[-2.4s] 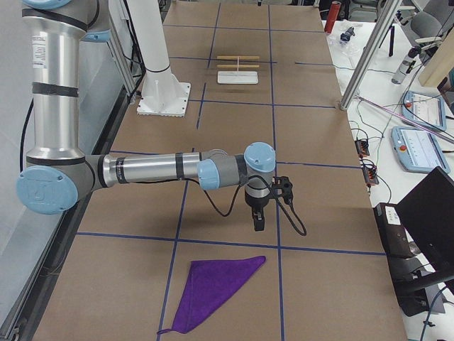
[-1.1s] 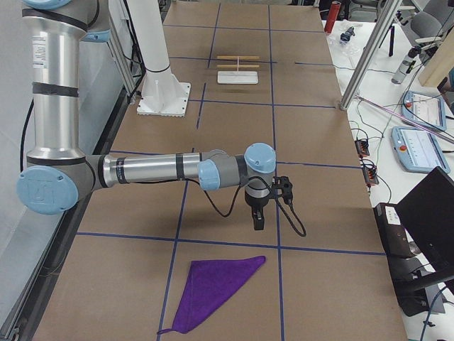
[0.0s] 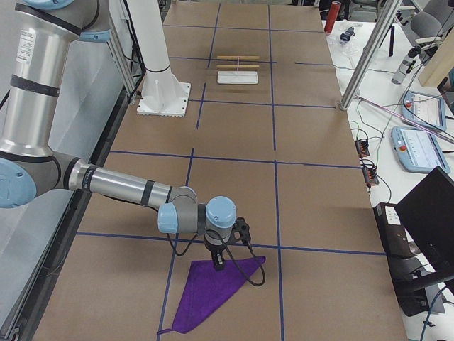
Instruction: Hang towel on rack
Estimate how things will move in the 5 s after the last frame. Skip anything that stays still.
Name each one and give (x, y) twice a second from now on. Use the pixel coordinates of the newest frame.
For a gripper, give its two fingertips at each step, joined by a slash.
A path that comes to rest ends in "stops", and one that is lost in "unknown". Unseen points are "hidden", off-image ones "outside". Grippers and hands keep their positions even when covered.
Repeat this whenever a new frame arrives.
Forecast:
purple towel: (212, 290) (212, 290) (212, 290) (212, 290) (213, 288) (220, 259) (227, 230) (239, 186) (253, 136) (258, 105) (254, 87)
robot's left gripper: outside outside outside outside outside outside outside (264, 5)/(261, 8) (266, 16)/(266, 17) (265, 31)/(269, 31) (255, 52)/(263, 53)
robot's right gripper: (212, 243)/(218, 264) (200, 248)/(205, 267) (194, 255)/(199, 272) (193, 256)/(198, 271) (194, 261)/(196, 266) (202, 251)/(202, 251) (219, 212)/(219, 212) (240, 162)/(240, 162) (257, 109)/(258, 109) (259, 76)/(259, 76) (255, 61)/(255, 61)

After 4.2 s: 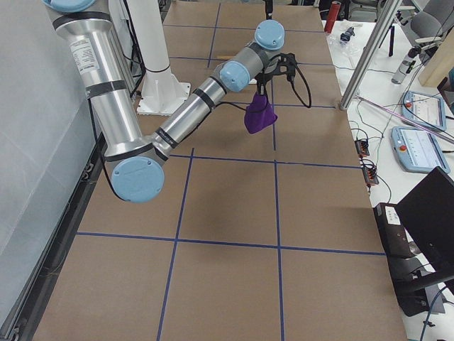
purple towel: (260, 114) (256, 97) (253, 82) (250, 76) (248, 72) (247, 70) (246, 74) (245, 81) (244, 87) hidden hidden
robot's left gripper: (267, 22)/(268, 22) (261, 40)/(267, 40) (253, 60)/(262, 60) (251, 67)/(262, 68) (250, 73)/(262, 73) (250, 75)/(260, 75) (254, 76)/(255, 76) (254, 74)/(255, 74) (253, 66)/(253, 66) (244, 47)/(244, 47) (243, 40)/(243, 39)
robot's right gripper: (259, 90)/(259, 91) (257, 68)/(257, 68) (253, 56)/(254, 57) (251, 50)/(251, 50) (250, 47)/(250, 47) (249, 44)/(249, 44) (246, 43)/(246, 43) (245, 49)/(245, 50) (243, 59)/(246, 74) (245, 75)/(249, 94) (248, 83)/(252, 102)

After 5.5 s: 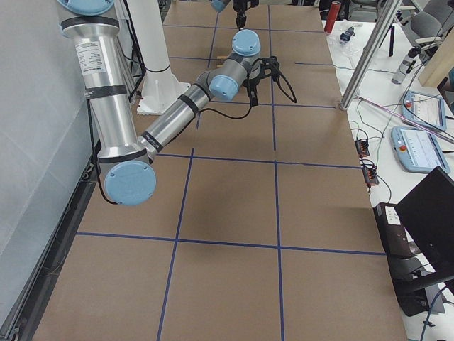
robot's left gripper: (240, 37)/(240, 37) (241, 36)/(242, 36) (242, 35)/(246, 34) (254, 26)/(253, 27) (265, 5)/(261, 10) outside outside outside outside stops
robot's right gripper: (250, 85)/(253, 104) (252, 86)/(255, 106) (254, 102)/(256, 122) (260, 157)/(263, 178) (259, 215)/(265, 239) (255, 224)/(261, 248) (258, 222)/(263, 246) (261, 219)/(267, 244) (261, 219)/(268, 243) (261, 217)/(267, 241) (260, 213)/(266, 237)

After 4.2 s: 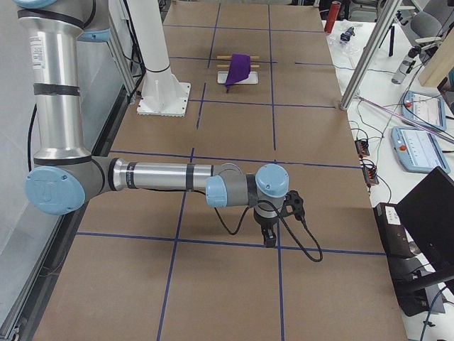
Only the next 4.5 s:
robot's right gripper: (261, 218)/(267, 242) (261, 216)/(267, 240) (260, 211)/(265, 236) (257, 209)/(262, 233) (258, 206)/(263, 230) (258, 203)/(264, 226) stops

